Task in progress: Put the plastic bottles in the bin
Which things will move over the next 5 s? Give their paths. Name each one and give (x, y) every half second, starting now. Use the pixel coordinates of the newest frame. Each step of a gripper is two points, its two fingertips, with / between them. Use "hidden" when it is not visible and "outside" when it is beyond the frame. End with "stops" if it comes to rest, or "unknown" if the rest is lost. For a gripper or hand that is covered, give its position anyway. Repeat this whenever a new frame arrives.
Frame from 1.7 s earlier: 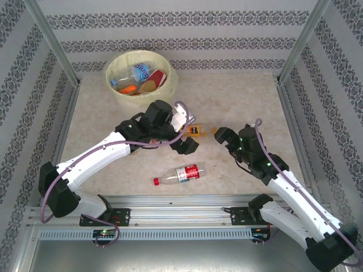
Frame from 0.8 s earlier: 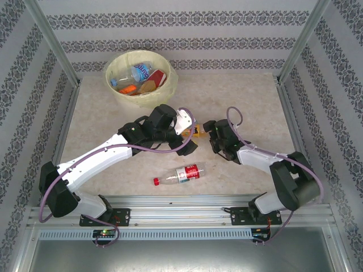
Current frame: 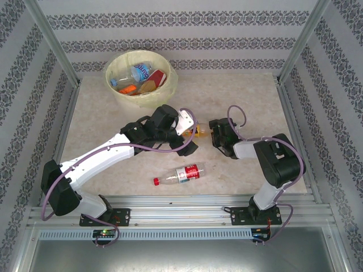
orange-label plastic bottle: (193, 130) (196, 131) (202, 132) (205, 139) (200, 144) (199, 144) (198, 144) (198, 143) (196, 140) (193, 111) (179, 92)
robot's left gripper: (186, 126)/(200, 142) (186, 127)/(200, 143) (189, 132)/(202, 147) (192, 136)/(203, 149) (196, 137)/(207, 147) (199, 141)/(207, 149) (200, 144)/(206, 150) (200, 143)/(206, 148) (197, 140)/(204, 145) (194, 113)/(203, 119) (173, 71)/(186, 75)
robot's right gripper: (212, 123)/(214, 134) (212, 125)/(213, 131) (225, 115)/(226, 120) (223, 117)/(225, 121) (216, 120)/(219, 123) (214, 120)/(216, 123) (214, 120)/(216, 123) (216, 120)/(223, 125) (222, 134)/(234, 133) (235, 137)/(250, 128) (240, 137)/(256, 126)

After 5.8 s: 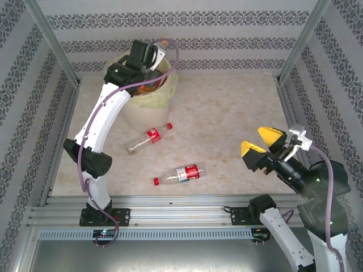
orange-label plastic bottle: (152, 67) (147, 75) (142, 77) (139, 78) stops
clear bottle with red-and-white label: (181, 174) (181, 174) (181, 174) (181, 174) (181, 174) (181, 175) (181, 177) (183, 176) (178, 151) (169, 111) (160, 71)
robot's left gripper: (144, 62)/(158, 69) (142, 66)/(159, 75) (146, 77)/(166, 85) (161, 124)/(178, 135) (175, 161)/(188, 175) (181, 169)/(193, 183) (181, 174)/(190, 186) (183, 174)/(190, 183) (193, 153)/(201, 159) (187, 95)/(197, 98) (159, 51)/(171, 53)
robot's right gripper: (243, 140)/(258, 129) (242, 141)/(257, 131) (235, 137)/(248, 132) (227, 151)/(240, 144) (226, 162)/(239, 154) (227, 163)/(240, 154) (227, 164)/(240, 155) (227, 163)/(239, 155) (230, 155)/(241, 147) (232, 144)/(243, 137) (232, 142)/(243, 135)

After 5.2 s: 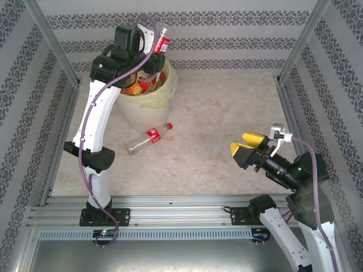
clear bottle with red-and-white label: (156, 56) (156, 63) (156, 71) (155, 76) stops
clear cola bottle with red label: (149, 139) (149, 139) (149, 139) (149, 139) (149, 139) (149, 139) (149, 139) (149, 139) (151, 141) (158, 143) (172, 143)
robot's left gripper: (152, 51)/(164, 53) (149, 59)/(162, 62) (147, 67)/(163, 70) (143, 62)/(163, 66) (144, 96)/(165, 103) (143, 133)/(163, 140) (142, 136)/(161, 144) (138, 137)/(156, 145) (143, 143)/(158, 149) (150, 148)/(158, 151) (166, 149)/(174, 152)
robot's right gripper: (232, 142)/(243, 135) (232, 144)/(243, 137) (232, 144)/(243, 137) (231, 145)/(242, 138) (229, 147)/(239, 141) (227, 148)/(237, 142) (227, 150)/(237, 144) stops

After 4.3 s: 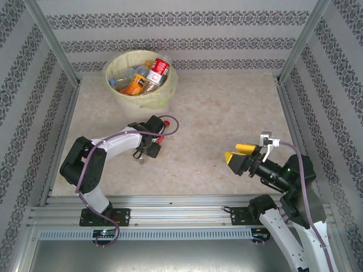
clear cola bottle with red label: (153, 142) (167, 143) (175, 120) (169, 83) (141, 64) (131, 62) (129, 69) (127, 73) stops
robot's left gripper: (147, 146)/(158, 150) (158, 151)/(166, 154) (177, 132)/(185, 136) (165, 90)/(175, 93) (132, 71)/(145, 73) (123, 68)/(136, 70) (121, 69)/(137, 72) (131, 67)/(149, 68) (129, 61)/(152, 61) (128, 74)/(148, 80) (150, 113)/(164, 122)
robot's right gripper: (226, 152)/(236, 146) (226, 152)/(236, 146) (227, 151)/(236, 145) (227, 151)/(236, 145) (227, 152)/(236, 145) (227, 152)/(236, 146) (227, 152)/(236, 146) (227, 152)/(236, 146) (226, 152)/(236, 146) (227, 150)/(237, 144) (229, 144)/(243, 141)

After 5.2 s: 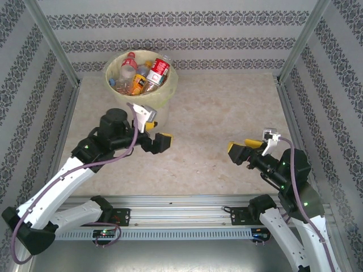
robot's left gripper: (161, 124)/(175, 134) (159, 134)/(177, 143) (124, 136)/(146, 139) (106, 135)/(128, 133) (110, 132)/(130, 132) (109, 122)/(129, 120) (107, 123)/(127, 122) (108, 123)/(128, 122) (109, 124)/(128, 122) (106, 129)/(125, 127) (110, 123)/(129, 122)
robot's right gripper: (230, 142)/(245, 141) (233, 143)/(251, 144) (233, 147)/(252, 148) (231, 148)/(249, 149) (230, 146)/(248, 149) (233, 139)/(253, 143) (241, 136)/(261, 139) (244, 127)/(265, 131) (237, 128)/(257, 129) (236, 123)/(256, 123) (238, 122)/(257, 123)

